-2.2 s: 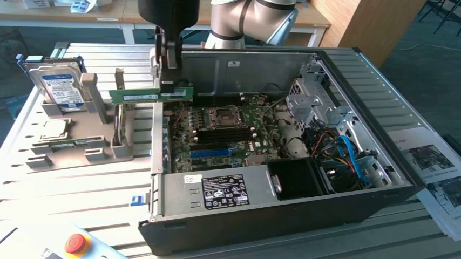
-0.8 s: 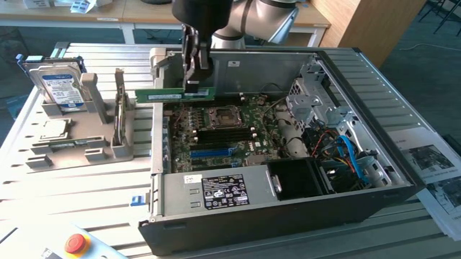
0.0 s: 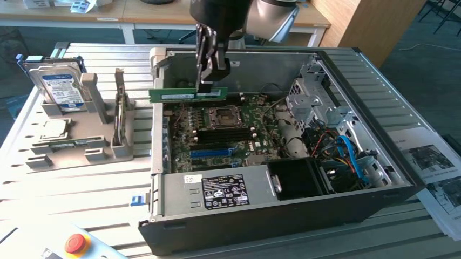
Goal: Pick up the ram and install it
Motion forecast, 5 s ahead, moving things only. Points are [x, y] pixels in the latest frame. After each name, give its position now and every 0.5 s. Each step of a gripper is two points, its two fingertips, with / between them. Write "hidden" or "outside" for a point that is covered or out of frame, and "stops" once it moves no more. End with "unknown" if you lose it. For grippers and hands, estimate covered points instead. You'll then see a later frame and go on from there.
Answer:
green RAM stick: [188, 95] [194, 95] [200, 95] [206, 95] [209, 95] [211, 95] [214, 95] [217, 96] [222, 95] [225, 95] [225, 95]
gripper: [202, 91]/[203, 92] [210, 91]/[210, 91] [217, 91]/[218, 91] [220, 91]/[220, 91] [221, 91]/[222, 91] [222, 91]/[222, 92] [225, 91]/[225, 91] [231, 91]/[231, 91] [237, 90]/[237, 91] stops

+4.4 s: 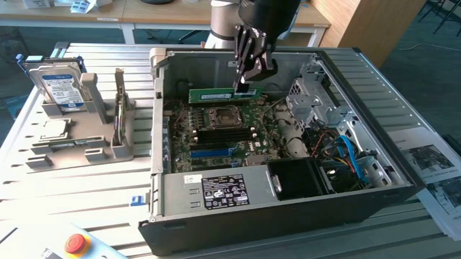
green RAM stick: [225, 95] [225, 95] [226, 95] [227, 95] [229, 95] [230, 95] [230, 93] [229, 89] [229, 86] stops
gripper: [239, 90]/[240, 91] [239, 90]/[240, 91] [240, 90]/[240, 91] [241, 90]/[241, 91] [244, 90]/[245, 91] [245, 90]/[245, 91] [244, 88]/[245, 89] [243, 84]/[243, 85] [241, 80]/[241, 81] stops

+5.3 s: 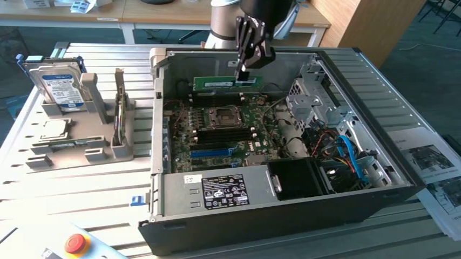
green RAM stick: [228, 83] [228, 83] [228, 82] [227, 83] [227, 84] [227, 86] [227, 89] [226, 92] stops
gripper: [240, 78]/[241, 79] [240, 77]/[240, 78] [240, 77]/[240, 78] [240, 77]/[240, 78] [240, 77]/[240, 78] [239, 81]/[240, 82] [239, 85]/[239, 85] [238, 88]/[238, 89] stops

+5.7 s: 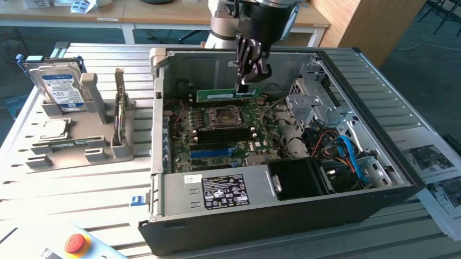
green RAM stick: [228, 95] [228, 96] [228, 97] [228, 100] [228, 103] [228, 106] [227, 110] [227, 113] [227, 115] stops
gripper: [241, 90]/[241, 91] [241, 91]/[241, 91] [240, 93]/[240, 93] [240, 96]/[240, 97] [239, 99]/[239, 100] [239, 102]/[239, 103] [238, 105]/[238, 106] [238, 108]/[238, 109] [237, 111]/[237, 112] stops

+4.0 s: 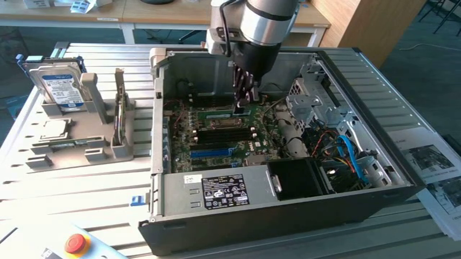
green RAM stick: [227, 115] [227, 117] [227, 119] [227, 118] [228, 118] [228, 118] [228, 119] [228, 121] [227, 124] stops
gripper: [237, 111]/[237, 112] [237, 114]/[237, 115] [236, 114]/[237, 115] [238, 114]/[239, 115] [239, 114]/[239, 115] [239, 114]/[239, 115] [238, 115]/[239, 116] [238, 118]/[238, 118] [237, 120]/[238, 121] stops

